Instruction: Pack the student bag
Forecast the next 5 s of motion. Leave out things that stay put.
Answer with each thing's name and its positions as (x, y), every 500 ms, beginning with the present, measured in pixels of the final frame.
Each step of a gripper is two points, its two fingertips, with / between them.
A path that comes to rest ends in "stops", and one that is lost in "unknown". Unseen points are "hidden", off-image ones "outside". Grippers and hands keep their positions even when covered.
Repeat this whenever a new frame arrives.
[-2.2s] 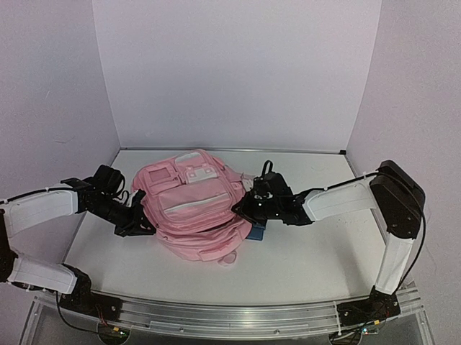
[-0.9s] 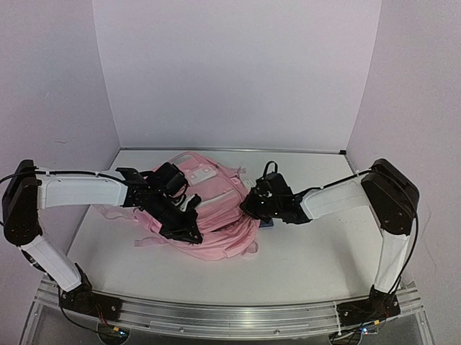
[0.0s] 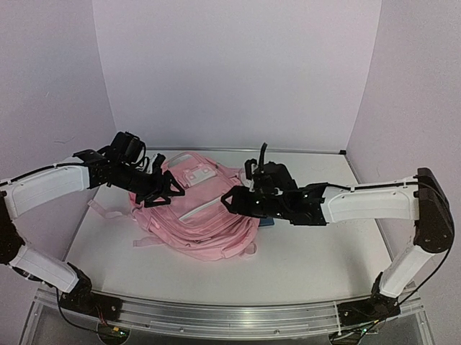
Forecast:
left gripper: (170, 202)/(184, 193) (169, 211)/(185, 204) (179, 217)/(193, 212) (188, 216)/(204, 208) (194, 223)/(206, 215) (194, 227)/(201, 222) (192, 228)/(197, 225) (190, 224)/(195, 221) (188, 220)/(193, 217) stops
right gripper: (221, 198)/(229, 210) (219, 213)/(226, 221) (220, 223)/(223, 227) (221, 210)/(223, 214) (221, 209)/(223, 213) (222, 209)/(224, 213) (219, 213)/(221, 217) (209, 223)/(213, 228) (199, 233)/(204, 239) (195, 237)/(199, 241) (197, 237)/(200, 241)

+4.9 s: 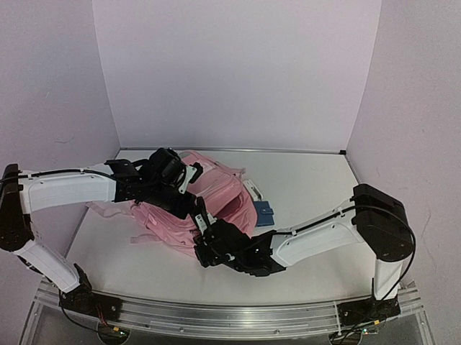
pink backpack: (194, 204) (194, 204) (194, 204) (193, 205) (191, 206) (191, 208) (191, 215) (189, 221) (186, 221) (190, 221) (206, 224)
blue wallet: (264, 214) (264, 214) hidden hidden hidden hidden hidden (261, 215) (261, 215) (266, 216) (279, 219)
left gripper: (185, 218)/(190, 216) (184, 222)/(189, 218) (181, 229)/(187, 226) (191, 228)/(197, 225) (210, 219)/(216, 216) (212, 222)/(217, 218) (203, 233)/(210, 230) (195, 241)/(205, 237) (193, 242)/(203, 237) (181, 236)/(196, 229) (151, 220)/(171, 213)
right gripper: (194, 239)/(196, 243) (207, 231)/(210, 236) (233, 218)/(234, 222) (240, 212)/(242, 216) (237, 215)/(239, 218) (239, 215)/(241, 218) (239, 212)/(242, 216) (232, 204)/(234, 208) (225, 195)/(228, 199) (231, 198)/(233, 202) (252, 211)/(254, 215)

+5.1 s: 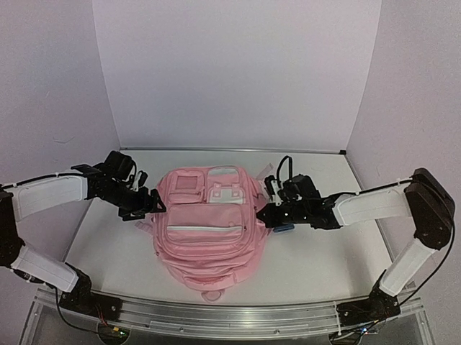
pink backpack: (209, 224) (210, 225) (208, 225) (206, 222) (204, 221) (202, 221) (199, 222) (197, 223) (194, 223) (191, 223) (187, 224)
left gripper: (145, 217)/(166, 210) (151, 218)/(164, 212) (160, 213)/(166, 210) (161, 207)/(165, 203) (160, 205)/(164, 201) (160, 204)/(164, 200) (158, 203)/(162, 199) (158, 203)/(162, 199) (155, 202)/(159, 198) (152, 201)/(155, 197) (148, 199)/(152, 196)
right gripper: (256, 213)/(258, 217) (244, 194)/(260, 208) (226, 218)/(241, 227) (221, 215)/(238, 225) (217, 214)/(234, 224) (211, 218)/(227, 226) (205, 236)/(223, 241) (203, 248)/(223, 252) (198, 250)/(214, 255) (193, 253)/(205, 258) (188, 255)/(196, 262)

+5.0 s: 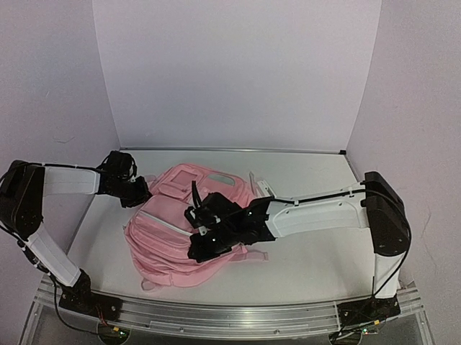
pink backpack: (187, 224) (190, 221) (193, 217) (192, 217) (190, 215) (193, 210) (195, 209) (198, 208) stops
left gripper: (148, 199)/(152, 196) (154, 190)/(158, 186) (155, 183)/(165, 178) (147, 208)/(165, 200) (146, 221)/(161, 213) (150, 213)/(163, 207) (159, 218)/(169, 213) (169, 228)/(177, 223) (179, 238)/(184, 234) (181, 240)/(184, 237) (181, 240)/(184, 238)
right gripper: (188, 255)/(196, 262) (184, 248)/(197, 254) (205, 218)/(217, 227) (213, 208)/(224, 216) (207, 214)/(220, 221) (205, 213)/(220, 221) (209, 209)/(222, 218) (213, 206)/(226, 215) (218, 202)/(230, 212) (216, 202)/(229, 212) (198, 211)/(215, 222)

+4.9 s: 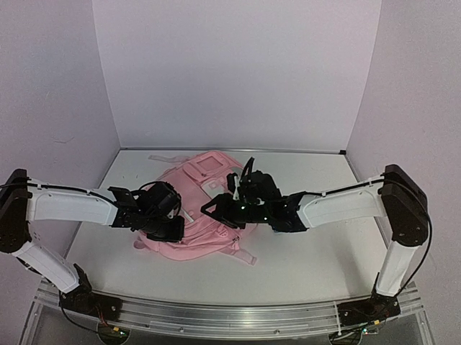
white stapler: hidden (268, 191) (268, 191) (271, 191) (276, 188) stops
left gripper: (181, 240)/(184, 238) (181, 240)/(184, 238) (177, 239)/(180, 237) (158, 215)/(161, 211) (159, 206)/(162, 203) (162, 202)/(165, 199) (162, 201)/(165, 198) (156, 198)/(159, 195) (157, 198)/(160, 195) (156, 197)/(158, 194) (151, 197)/(153, 195)
right gripper: (200, 209)/(218, 220) (189, 221)/(205, 231) (187, 221)/(202, 232) (199, 219)/(208, 226) (209, 215)/(218, 225) (196, 211)/(206, 227) (180, 210)/(191, 229) (183, 210)/(194, 230) (160, 206)/(171, 224) (167, 213)/(179, 230) (181, 221)/(194, 239)

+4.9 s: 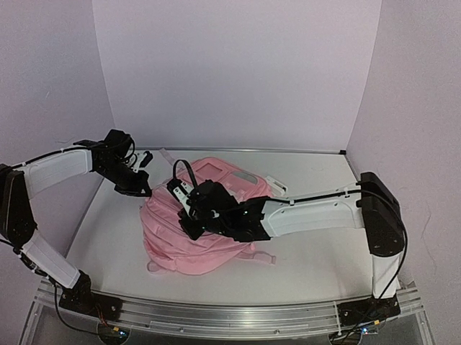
pink backpack: (202, 215) (206, 222) (207, 223) (207, 224) (207, 224) (208, 223) (209, 221) (211, 221) (213, 222) (210, 222) (189, 218)
left gripper: (150, 196)/(152, 194) (153, 199)/(156, 195) (153, 185)/(157, 181) (154, 182)/(158, 177) (154, 183)/(159, 178) (154, 186)/(163, 181) (162, 206)/(176, 200) (168, 212)/(183, 207) (171, 214)/(188, 206) (168, 212)/(185, 202) (152, 200)/(161, 192)
right gripper: (180, 222)/(192, 239) (183, 219)/(200, 242) (181, 219)/(200, 242) (183, 229)/(200, 249) (186, 237)/(202, 255) (188, 241)/(201, 259) (191, 234)/(204, 252) (195, 226)/(208, 246) (200, 222)/(212, 242) (206, 212)/(215, 234) (218, 192)/(223, 216)

